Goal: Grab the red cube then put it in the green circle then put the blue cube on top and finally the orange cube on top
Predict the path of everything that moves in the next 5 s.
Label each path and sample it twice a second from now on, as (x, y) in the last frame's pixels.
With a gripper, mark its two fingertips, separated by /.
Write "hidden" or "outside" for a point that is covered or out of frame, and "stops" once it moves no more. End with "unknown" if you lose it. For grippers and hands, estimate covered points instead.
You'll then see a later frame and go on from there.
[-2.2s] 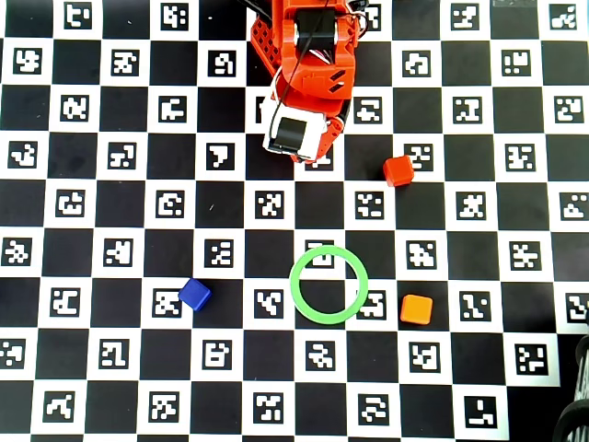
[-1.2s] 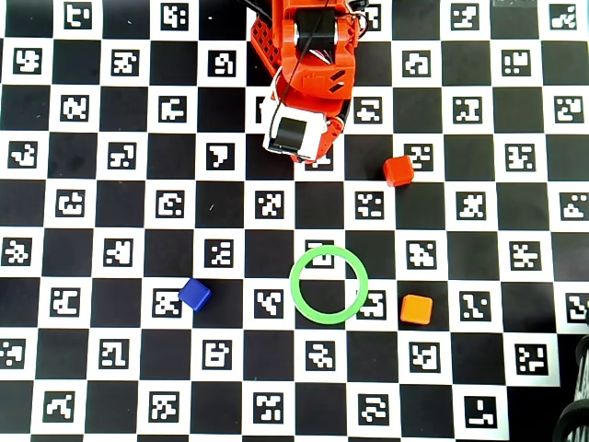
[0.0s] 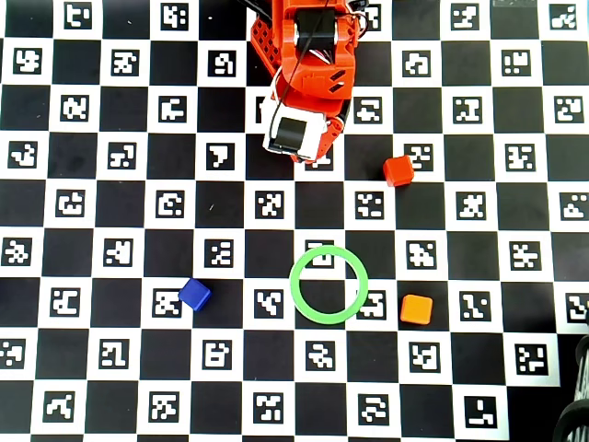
red robot gripper: (297, 158)/(303, 162) (310, 153)/(317, 159) (340, 135)/(350, 160) (376, 153)/(377, 204) (399, 154)/(403, 204) (401, 156)/(409, 206) (399, 158)/(410, 210) (397, 160)/(408, 209) (394, 163)/(401, 191) (384, 172)/(391, 200) (372, 191)/(379, 219)

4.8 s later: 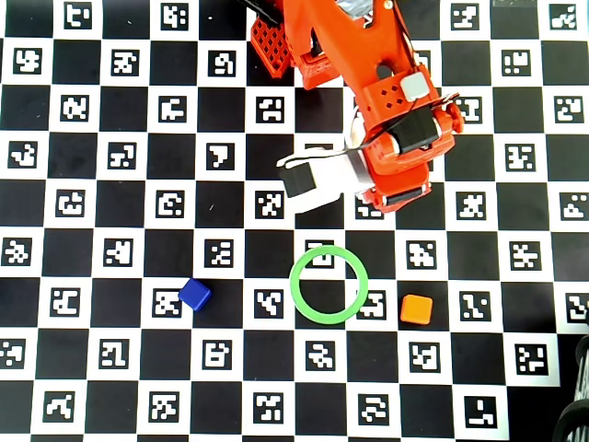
red robot gripper: (377, 177)/(386, 204) (365, 212)/(370, 240) (353, 244)/(356, 272) (345, 264)/(348, 291) (334, 270)/(336, 297) (332, 268)/(334, 298) (333, 263)/(336, 317) (301, 261)/(297, 329) (246, 262)/(231, 331) (215, 268)/(197, 338) (202, 276)/(190, 345)

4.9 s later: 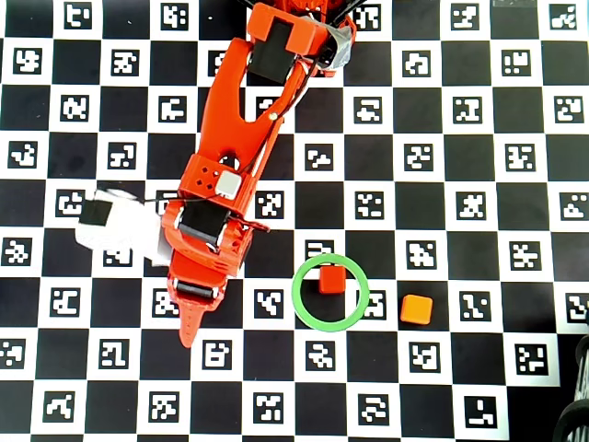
red robot gripper: (202, 276)/(187, 346) (201, 278)/(197, 344) (199, 282)/(184, 349) (199, 283)/(167, 341) (199, 283)/(178, 320) (200, 283)/(185, 307) (242, 277)/(233, 304) (303, 272)/(301, 301) (338, 275)/(339, 305) (333, 271)/(331, 301) (332, 271)/(330, 300)

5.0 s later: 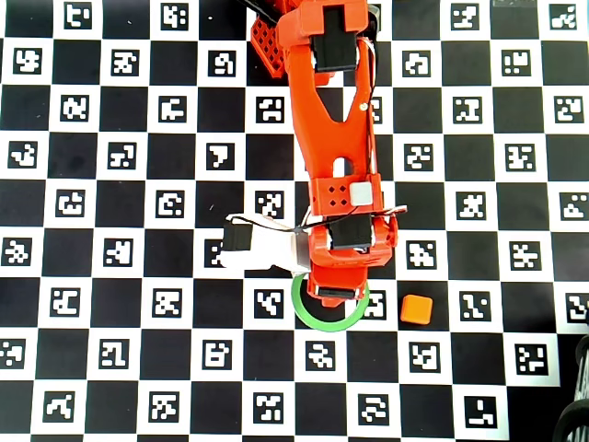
red robot gripper: (332, 271)/(330, 300) (333, 271)/(332, 300) (333, 270)/(332, 315) (352, 261)/(354, 325) (385, 267)/(389, 337) (426, 283)/(433, 349) (423, 292)/(430, 358) (420, 298)/(424, 365) (418, 298)/(415, 365) (414, 294)/(414, 347) (411, 290)/(414, 329)

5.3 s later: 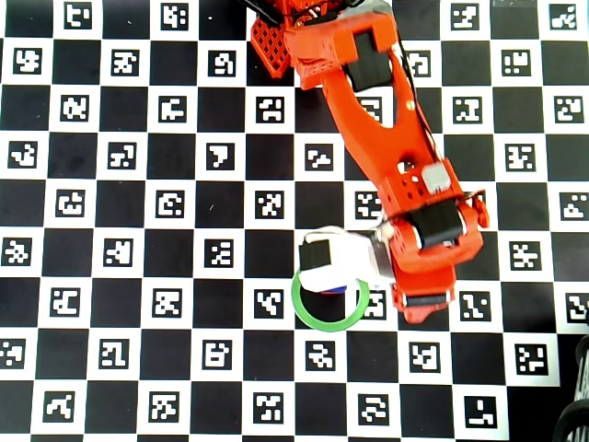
red robot gripper: (409, 287)/(413, 319) (379, 282)/(382, 313) (350, 277)/(351, 308) (337, 274)/(337, 305) (336, 272)/(335, 303) (336, 271)/(334, 317) (341, 252)/(342, 325) (313, 208)/(321, 268) (276, 199)/(284, 205) (298, 177)/(304, 180) (304, 163)/(310, 166)

